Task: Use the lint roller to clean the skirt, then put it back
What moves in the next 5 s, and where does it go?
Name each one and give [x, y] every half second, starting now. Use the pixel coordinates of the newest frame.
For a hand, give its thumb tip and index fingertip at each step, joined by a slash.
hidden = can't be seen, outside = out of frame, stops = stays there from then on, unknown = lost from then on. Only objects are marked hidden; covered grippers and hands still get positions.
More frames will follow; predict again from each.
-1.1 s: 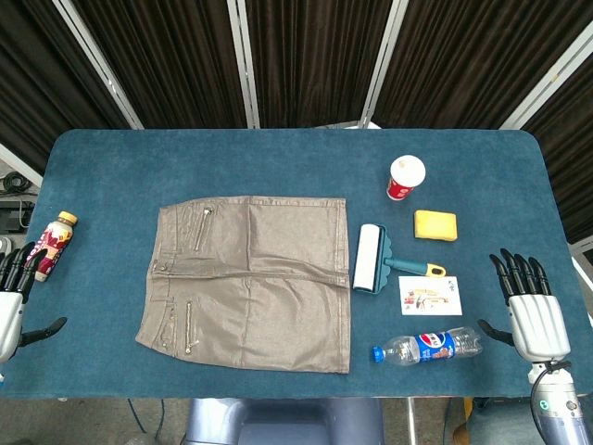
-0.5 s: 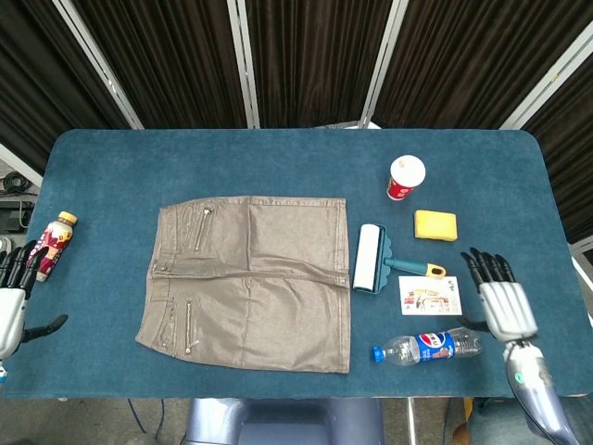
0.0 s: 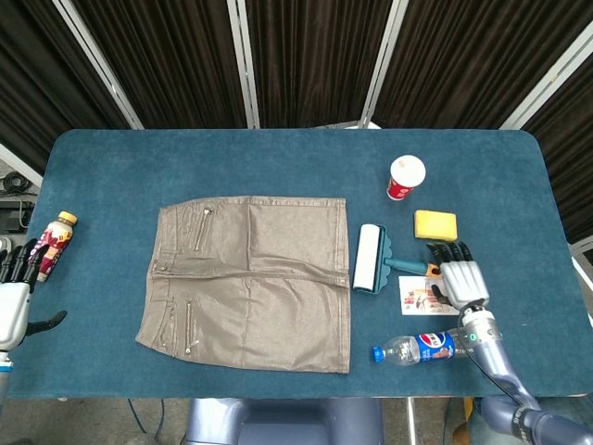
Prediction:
teal lint roller: [385, 261] [384, 261] [383, 259] [377, 253] [339, 258] [276, 289] [276, 294] [329, 263] [318, 272] [271, 318] [282, 311]
right robot hand: [433, 286]/[428, 245] [417, 280]/[409, 245] [410, 275]/[400, 244] [406, 268]/[395, 244] [372, 268]/[358, 243] [301, 285]/[288, 267] [294, 285]/[283, 271] [344, 258]/[335, 242] [332, 266]/[324, 251] [282, 311]/[272, 296] [293, 304]/[284, 290]

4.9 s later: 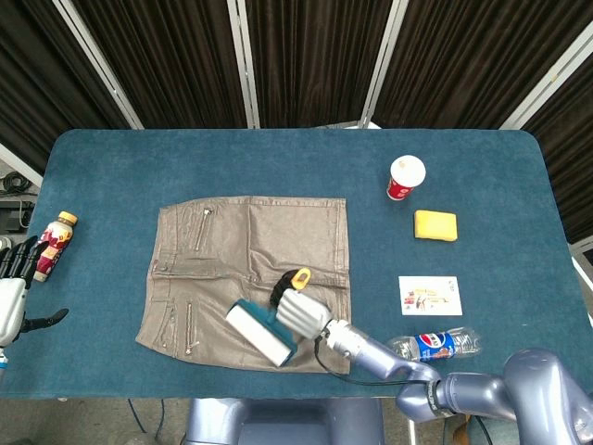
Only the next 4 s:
teal lint roller: [271, 321] [328, 273] [322, 282] [274, 325] [307, 291] [368, 263] [390, 255] [382, 260] [382, 260]
right robot hand: [281, 313]/[271, 299] [342, 266]/[334, 252] [336, 276]/[328, 262] [283, 317]/[274, 303] [319, 286]/[309, 273] [385, 265]/[378, 245] [414, 263]/[405, 236] [431, 284]/[419, 238] [458, 304]/[446, 243]

